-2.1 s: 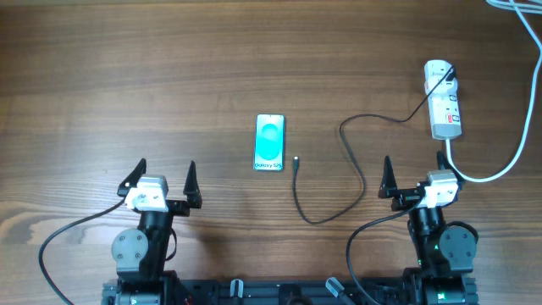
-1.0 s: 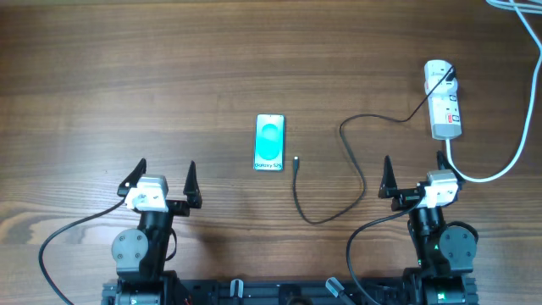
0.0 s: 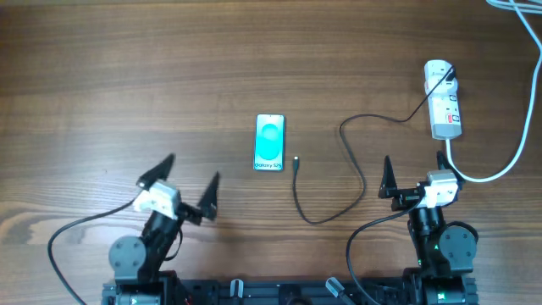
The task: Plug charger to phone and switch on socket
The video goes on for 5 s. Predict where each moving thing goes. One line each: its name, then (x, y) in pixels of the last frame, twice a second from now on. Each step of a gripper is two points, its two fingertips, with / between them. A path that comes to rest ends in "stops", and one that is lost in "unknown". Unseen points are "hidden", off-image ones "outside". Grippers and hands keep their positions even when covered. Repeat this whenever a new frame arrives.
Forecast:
robot's left gripper: (172, 155)/(214, 171) (194, 168)/(232, 215) (206, 121)/(234, 144) (235, 138)/(265, 138) (234, 129)/(279, 128) (238, 131)/(282, 125) (249, 142)/(290, 141) (251, 135)/(292, 134) (254, 135)/(293, 134) (252, 139)/(290, 139) (252, 142)/(290, 142)

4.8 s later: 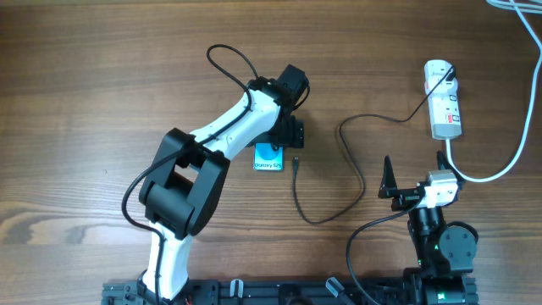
blue-screen smartphone: (269, 142) (269, 142) (269, 142) (269, 142) (269, 142) (269, 143) (269, 143) (269, 143) (270, 144) (275, 139) (289, 115)
robot's left gripper: (255, 143)/(292, 144) (248, 140)/(286, 140) (248, 140)/(286, 140) (251, 140)/(288, 139) (250, 142)/(287, 141) (248, 143)/(285, 144) (251, 145)/(288, 144) (255, 145)/(284, 144) (255, 148)/(282, 147) (265, 148)/(293, 144) (279, 122)/(294, 98)

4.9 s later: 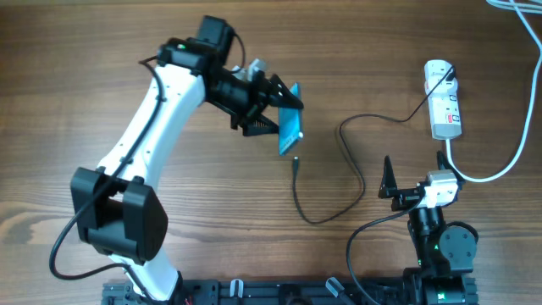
blue-screen smartphone: (290, 119) (284, 101) (279, 86) (272, 83) (265, 79) stops
robot's left gripper: (282, 129)/(301, 109) (276, 103)/(284, 73) (278, 100)/(284, 69) (262, 91)/(265, 59) stops
robot's right gripper: (388, 157)/(436, 152) (388, 157)/(436, 152) (388, 157)/(436, 152) (388, 157)/(436, 152) (388, 157)/(436, 152) (388, 157)/(436, 152) (379, 159)/(422, 152) (389, 182)/(392, 155) (343, 132)/(366, 134) (300, 141)/(349, 139) (259, 119)/(297, 113)

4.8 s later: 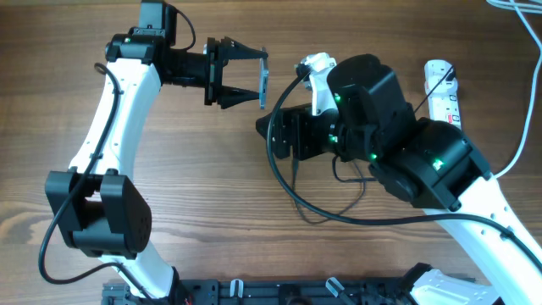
blue-screen smartphone: (263, 79) (268, 81) (273, 84) (276, 85) (279, 86) (281, 87) (282, 90) (284, 93) (290, 90) (301, 86) (301, 87)
robot's left gripper: (261, 92)/(265, 60) (264, 100)/(273, 70) (268, 103)/(279, 74) (271, 103)/(280, 74) (274, 105)/(284, 75) (274, 105)/(284, 75) (273, 111)/(287, 67) (274, 111)/(288, 65) (277, 101)/(285, 76) (281, 98)/(287, 75) (282, 95)/(287, 77)
robot's right gripper: (259, 124)/(295, 114) (252, 107)/(289, 106) (264, 95)/(293, 96) (267, 94)/(293, 96) (268, 94)/(292, 96) (276, 93)/(288, 94) (281, 94)/(283, 94) (282, 93)/(283, 94) (281, 88)/(282, 90) (292, 86)/(293, 87) (290, 85)/(290, 87)

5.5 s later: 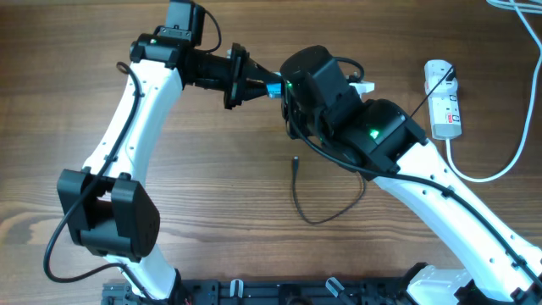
blue-screen smartphone: (301, 88) (276, 94) (224, 109) (185, 116) (168, 120) (168, 120) (168, 120) (168, 120) (173, 116) (222, 94) (271, 73)
black charger cable: (351, 156) (351, 156) (351, 156) (351, 156) (351, 156) (351, 156) (351, 156) (351, 156) (351, 156) (346, 154) (340, 151)
robot's left gripper: (284, 88)/(285, 83) (275, 84)/(275, 83) (213, 105)/(213, 104) (173, 110)/(174, 110) (162, 115)/(162, 114) (162, 115)/(162, 114) (162, 115)/(162, 114) (162, 115)/(162, 114) (162, 115)/(163, 114) (231, 78)/(231, 77) (276, 78)/(277, 78)
robot's right gripper: (287, 86)/(287, 89) (294, 56)/(323, 96) (295, 129)/(341, 134) (278, 154)/(312, 157) (283, 165)/(307, 168) (291, 171)/(305, 173) (292, 172)/(300, 174) (293, 172)/(297, 173) (294, 172)/(295, 172) (275, 160)/(276, 160) (270, 157)/(270, 156)

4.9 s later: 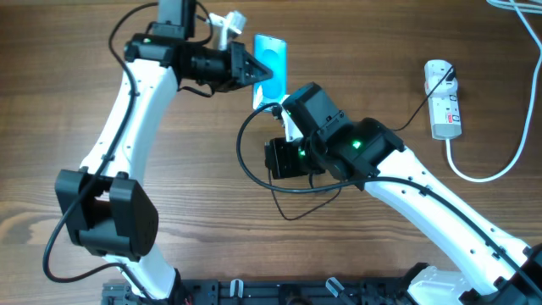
black charger cable: (340, 152) (340, 146) (340, 141) stops
robot's right gripper: (269, 162)/(270, 162) (276, 139)/(276, 139) (275, 138)/(275, 138) (274, 138)/(275, 138) (272, 137)/(272, 137) (273, 139)/(273, 139) (271, 138)/(271, 138) stops

